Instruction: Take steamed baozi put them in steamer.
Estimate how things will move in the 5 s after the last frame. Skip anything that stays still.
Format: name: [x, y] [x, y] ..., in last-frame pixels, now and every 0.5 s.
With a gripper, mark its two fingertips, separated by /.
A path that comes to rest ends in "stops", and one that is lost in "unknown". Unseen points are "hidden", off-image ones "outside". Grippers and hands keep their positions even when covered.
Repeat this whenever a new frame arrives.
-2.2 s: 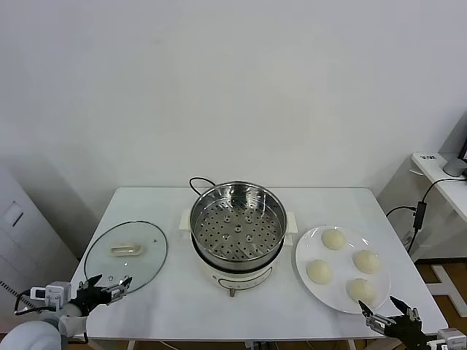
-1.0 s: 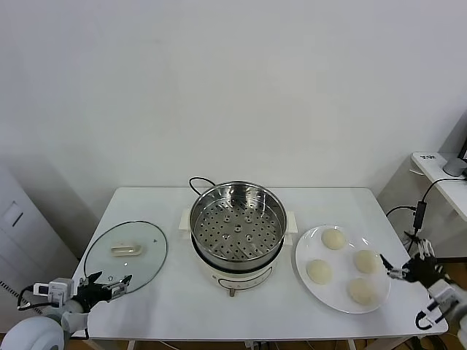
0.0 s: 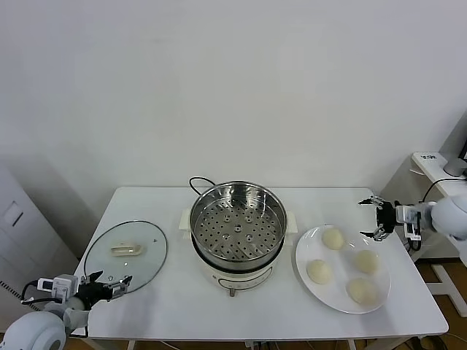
white baozi: [333, 238] [333, 238] [333, 238] [333, 238] [332, 239] [332, 221] [307, 209] [275, 200] [243, 191] [242, 197] [240, 202]
robot's right gripper: [358, 207]/[361, 234] [348, 220]/[355, 245] [335, 227]/[342, 250] [334, 231]/[340, 249] [333, 232]/[338, 246] [331, 207]/[338, 222] [294, 171]/[306, 184] [245, 174]/[261, 183] [236, 195]/[252, 199] [234, 204]/[250, 209] [232, 205]/[252, 210]

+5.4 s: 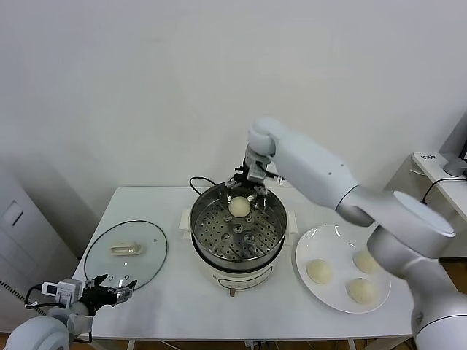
white baozi: [319, 271] [319, 271] [319, 271] [319, 271] [319, 271] [319, 271] [318, 271] [324, 258] [312, 219] [270, 199] [235, 210]
robot's right gripper: [234, 193]/[259, 201] [270, 188]/[297, 201] [311, 206]/[329, 230] [325, 232]/[337, 258] [321, 252]/[332, 277] [319, 259]/[328, 283] [320, 267]/[325, 281] [326, 249]/[331, 263] [310, 204]/[315, 219] [264, 192]/[267, 206] [232, 208]/[233, 222]

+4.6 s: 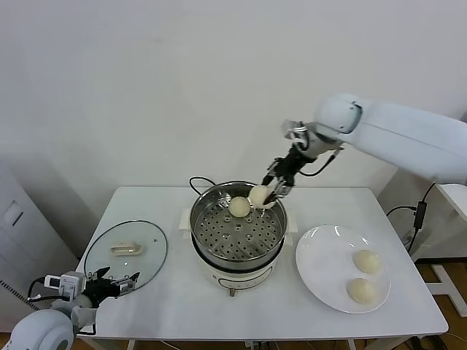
white baozi: [260, 196] [228, 213] [218, 222] [215, 225] stops
white baozi: [362, 290] [362, 290] [362, 290] [362, 290] [362, 290] [362, 290] [362, 290] [362, 290] [362, 290] [360, 290] [347, 258]
robot's right gripper: [255, 194]/[258, 208] [228, 210]/[229, 224] [221, 219]/[221, 234] [228, 206]/[229, 230] [295, 196]/[303, 222] [346, 226]/[358, 253] [355, 255]/[370, 282] [358, 269]/[374, 297] [358, 279]/[372, 303] [358, 284]/[366, 299] [346, 247]/[354, 261]

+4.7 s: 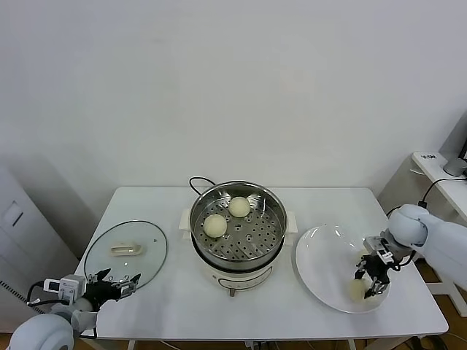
white baozi: [359, 289] [339, 238] [290, 197] [247, 212] [238, 235] [236, 248] stops
robot's right gripper: [357, 279]/[365, 293] [331, 222]/[339, 236] [275, 192]/[286, 204] [239, 214]/[255, 221] [232, 238]/[248, 240] [229, 252]/[247, 252] [228, 240]/[258, 240] [264, 200]/[291, 214] [332, 202]/[352, 225] [359, 229]/[374, 254] [366, 243]/[379, 269]

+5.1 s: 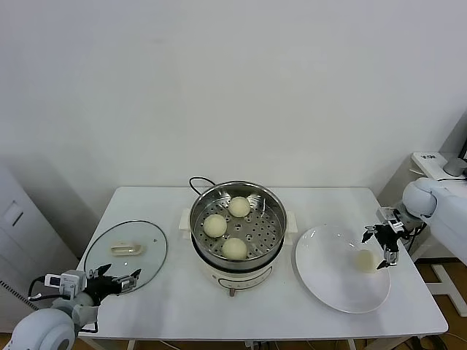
white baozi: [367, 261] [367, 261] [361, 246] [349, 232] [319, 225] [289, 217] [265, 214] [263, 224] [262, 226] stops
robot's left gripper: [110, 267]/[138, 271] [110, 268]/[138, 272] [109, 269]/[137, 273] [108, 268]/[136, 271] [108, 267]/[137, 270] [108, 267]/[137, 270] [108, 267]/[137, 271] [108, 268]/[137, 272] [109, 267]/[138, 270] [106, 260]/[134, 262] [97, 251]/[126, 256]
robot's right gripper: [366, 245]/[379, 270] [364, 253]/[373, 271] [362, 252]/[368, 265] [347, 217]/[352, 230] [304, 189]/[307, 202] [273, 197]/[274, 211] [268, 210]/[269, 224] [266, 217]/[266, 233] [265, 202]/[263, 227] [280, 171]/[269, 191] [309, 152]/[290, 165]

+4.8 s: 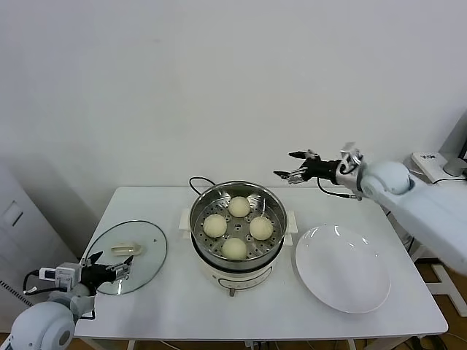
glass lid with cream handle: [125, 257] [125, 257] [125, 257] [125, 257] [125, 257] [125, 257] [123, 254] [118, 249] [114, 228] [128, 207] [167, 204]
robot's left gripper: [101, 255]/[130, 258] [89, 246]/[117, 257] [91, 243]/[110, 262] [102, 242]/[111, 261] [114, 240]/[118, 258] [121, 231]/[124, 248] [123, 231]/[125, 241] [121, 232]/[121, 233] [106, 205]/[107, 206] [125, 180]/[126, 181] [167, 178]/[167, 179]
robot's right gripper: [296, 155]/[280, 170] [329, 162]/[306, 170] [357, 199]/[332, 201] [360, 218]/[336, 217] [361, 226]/[336, 225] [362, 229]/[337, 228] [363, 229]/[338, 228] [363, 228]/[338, 227] [364, 225]/[339, 224] stops

